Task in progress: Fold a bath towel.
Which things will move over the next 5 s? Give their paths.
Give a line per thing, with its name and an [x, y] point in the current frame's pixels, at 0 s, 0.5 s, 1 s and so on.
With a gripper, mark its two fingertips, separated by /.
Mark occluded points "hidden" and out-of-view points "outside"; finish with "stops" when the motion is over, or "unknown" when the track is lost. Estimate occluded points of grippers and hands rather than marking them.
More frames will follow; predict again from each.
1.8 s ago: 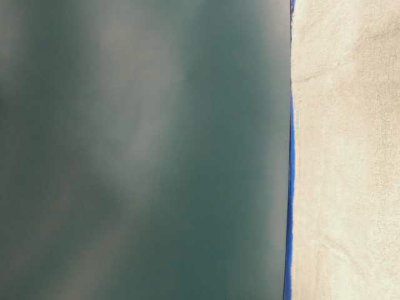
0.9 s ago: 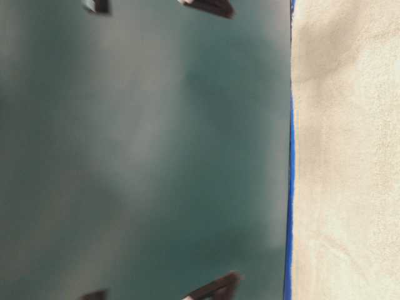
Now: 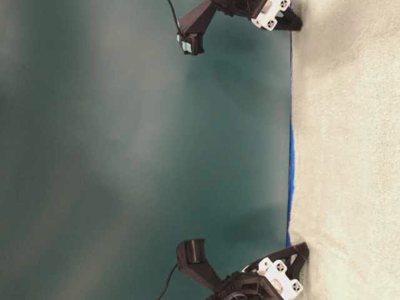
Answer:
cream bath towel: [348, 150] [317, 151] [320, 150] [346, 150] [382, 150] [383, 150] [383, 150] [383, 150] [383, 150] [378, 159] [313, 156]
left gripper: [308, 249]/[306, 244] [238, 266]/[235, 262] outside outside outside outside outside outside outside outside outside
right gripper: [300, 28]/[301, 23] [242, 23]/[243, 19] outside outside outside outside outside outside outside outside outside

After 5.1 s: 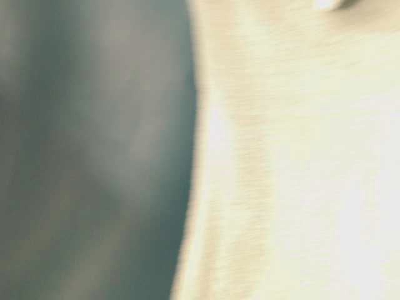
cream bath towel: [296, 154] [260, 154] [233, 152] [206, 150] [243, 148] [297, 144] [339, 139] [351, 134] stops
right gripper: outside outside outside outside outside outside [228, 105]/[230, 102] [232, 74]/[232, 70] [272, 29]/[272, 25] [308, 36]/[309, 31] [307, 41]/[308, 37]

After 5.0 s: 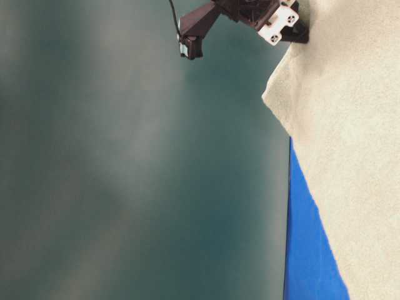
cream bath towel: [351, 134] [341, 125] [346, 145] [349, 152] [353, 158] [356, 164] [356, 164] [356, 164] [351, 167] [338, 176] [329, 181]
right gripper: [307, 41]/[308, 37] [262, 33]/[262, 29] [313, 111]/[313, 106] [295, 127]/[293, 121] [278, 142]/[273, 137] [264, 150]/[258, 144] [263, 128]/[261, 122] [263, 106]/[263, 100] [262, 93]/[265, 87] outside outside

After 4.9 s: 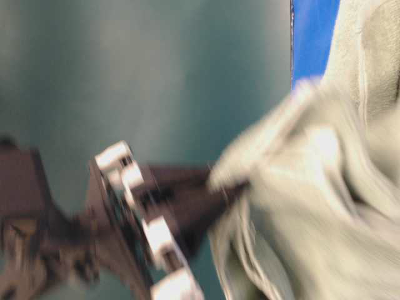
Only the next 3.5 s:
cream bath towel: [328, 182] [333, 175] [338, 168] [342, 161] stops
left gripper: [249, 184]/[242, 176] [251, 157]/[236, 144] [254, 131]/[229, 112] [257, 105]/[222, 81] [113, 184]/[85, 157] outside outside outside

